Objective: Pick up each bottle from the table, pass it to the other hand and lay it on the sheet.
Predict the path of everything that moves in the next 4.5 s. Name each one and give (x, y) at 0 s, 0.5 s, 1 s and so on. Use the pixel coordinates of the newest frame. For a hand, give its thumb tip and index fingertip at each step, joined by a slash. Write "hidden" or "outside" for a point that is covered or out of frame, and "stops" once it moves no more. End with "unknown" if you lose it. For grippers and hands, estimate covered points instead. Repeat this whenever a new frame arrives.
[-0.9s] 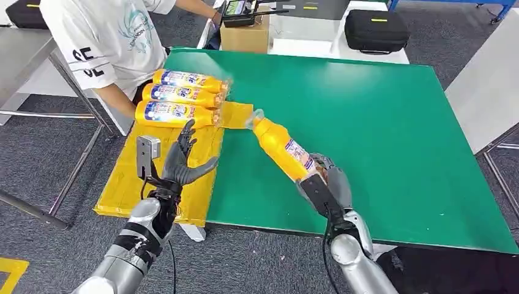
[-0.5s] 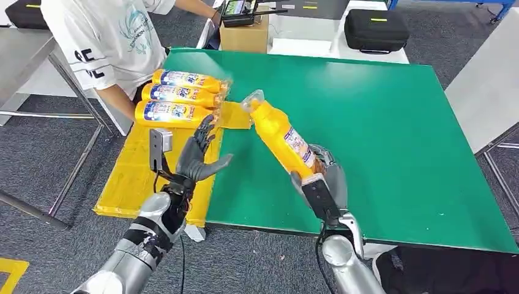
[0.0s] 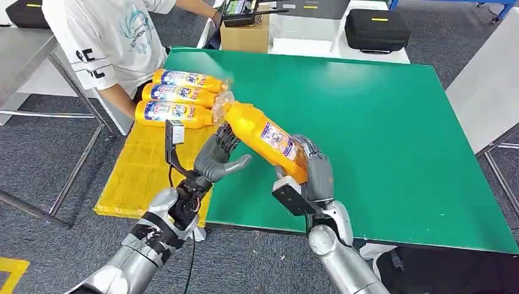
orange drink bottle: (266, 141) (242, 151) (237, 151) (213, 138) (189, 131) (166, 145) (169, 163) (169, 170) stops
left robot hand: (251, 157)/(231, 123) (254, 158)/(244, 110) (251, 151)/(232, 118) (230, 139)/(202, 112) (209, 134)/(183, 111) (192, 155)/(200, 127) (189, 177)/(205, 153) (190, 181)/(209, 156) (193, 174)/(202, 142) (194, 162)/(182, 116)
right robot hand: (277, 167)/(290, 137) (258, 179)/(262, 149) (259, 179)/(262, 152) (266, 177)/(286, 140) (276, 173)/(310, 129) (291, 168)/(332, 122) (290, 166)/(332, 120) (289, 163)/(330, 116) (289, 160)/(330, 115) (291, 159)/(330, 117)
human hand on the right: outside outside outside outside (511, 264)/(506, 275) (488, 261)/(482, 267) (479, 262)/(474, 271) (498, 264)/(491, 275) (513, 266)/(504, 278) outside

